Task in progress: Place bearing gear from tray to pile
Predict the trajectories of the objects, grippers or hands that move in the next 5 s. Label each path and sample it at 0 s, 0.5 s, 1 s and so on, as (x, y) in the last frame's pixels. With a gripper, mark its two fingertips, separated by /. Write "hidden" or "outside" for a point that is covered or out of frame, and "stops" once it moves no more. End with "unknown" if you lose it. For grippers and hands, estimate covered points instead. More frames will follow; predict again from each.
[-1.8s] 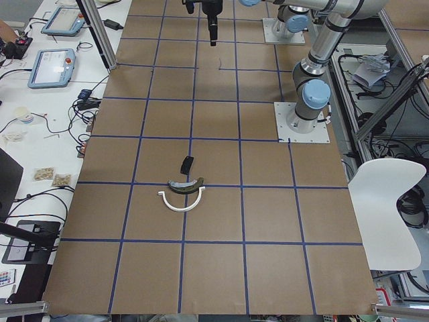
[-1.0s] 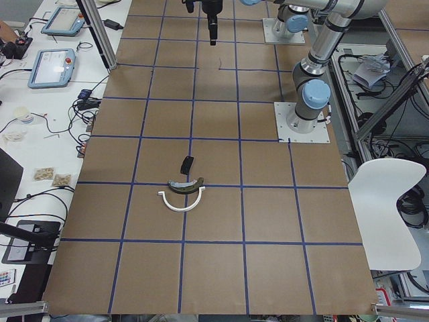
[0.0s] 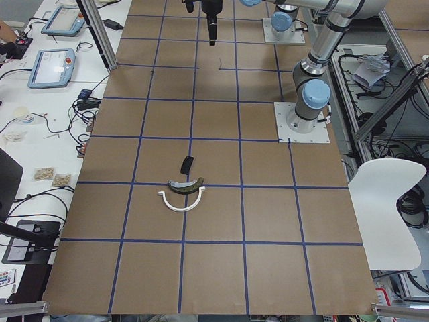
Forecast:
robot's right gripper: outside outside outside outside outside outside outside outside outside outside (202, 0)/outside

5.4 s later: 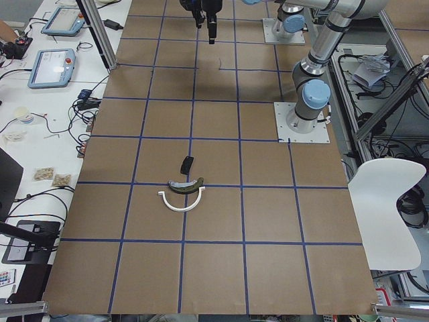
small black bearing gear: (199, 27) (201, 45) (203, 63) (204, 72) (204, 72) (204, 72) (204, 72) (204, 72) (204, 72) (201, 76) (195, 85)
robot's left gripper: (212, 44)/(210, 30) (212, 44)/(210, 30) (212, 44)/(211, 30) (212, 47)/(211, 32) (200, 52)/(200, 38) (201, 58)/(200, 46) (206, 68)/(205, 56) (206, 74)/(204, 63) (207, 75)/(206, 68) (206, 73)/(206, 70) (201, 71)/(201, 68)
robot's right gripper: (200, 30)/(199, 29) (203, 63)/(203, 62) (201, 64)/(200, 61) (200, 31)/(195, 24) (204, 0)/outside outside outside outside outside outside outside

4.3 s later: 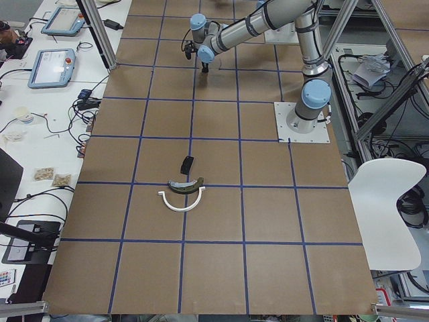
small black bearing gear: (204, 72) (198, 81) (192, 89) (190, 104) (201, 135) (207, 150) (208, 155) stops
small black bearing gear: hidden hidden hidden hidden (217, 15) (214, 28) (209, 50) (204, 64) stops
robot's left gripper: (207, 74)/(206, 69) (204, 71)/(204, 68) (197, 75)/(197, 72) (190, 111)/(190, 108) (204, 142)/(204, 139) (211, 153)/(211, 150) (209, 156)/(207, 146) (205, 154)/(203, 138) (202, 139)/(200, 123) (199, 103)/(197, 90) (205, 75)/(202, 63)
robot's right gripper: outside outside outside outside (215, 11)/(213, 8) (217, 30)/(216, 27) (210, 53)/(210, 50) (205, 68)/(205, 64) (201, 64)/(202, 55) (203, 16)/(204, 6) outside

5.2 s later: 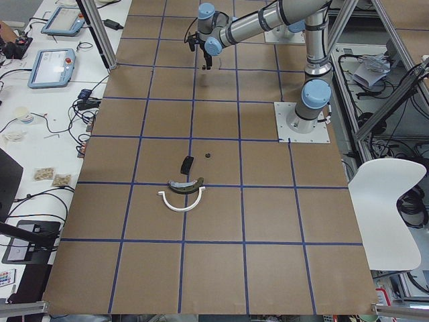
small black bearing gear: (204, 67) (204, 67) (204, 67) (204, 67) (204, 67) (204, 67) (203, 67) (202, 70) (200, 89) (199, 109) (202, 131)
robot's left gripper: (209, 70)/(206, 59) (210, 70)/(208, 60) (205, 71)/(202, 62) (209, 75)/(207, 66) (205, 72)/(203, 63) (205, 72)/(203, 64) (205, 71)/(204, 67) (202, 69)/(201, 66) (197, 74)/(197, 71) (197, 106)/(197, 103) (202, 134)/(202, 131)

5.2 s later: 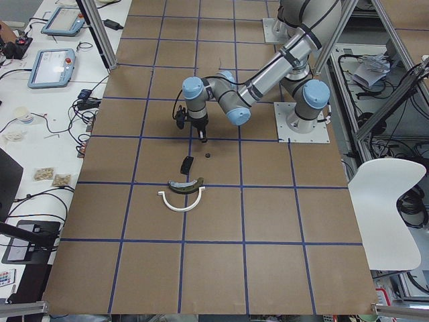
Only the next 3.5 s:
robot's left gripper: (204, 142)/(204, 138) (205, 148)/(204, 144) (205, 149)/(204, 146) (204, 151)/(203, 143) (198, 134)/(196, 120) (190, 76)/(188, 62) (193, 45)/(194, 33) (204, 43)/(204, 31)

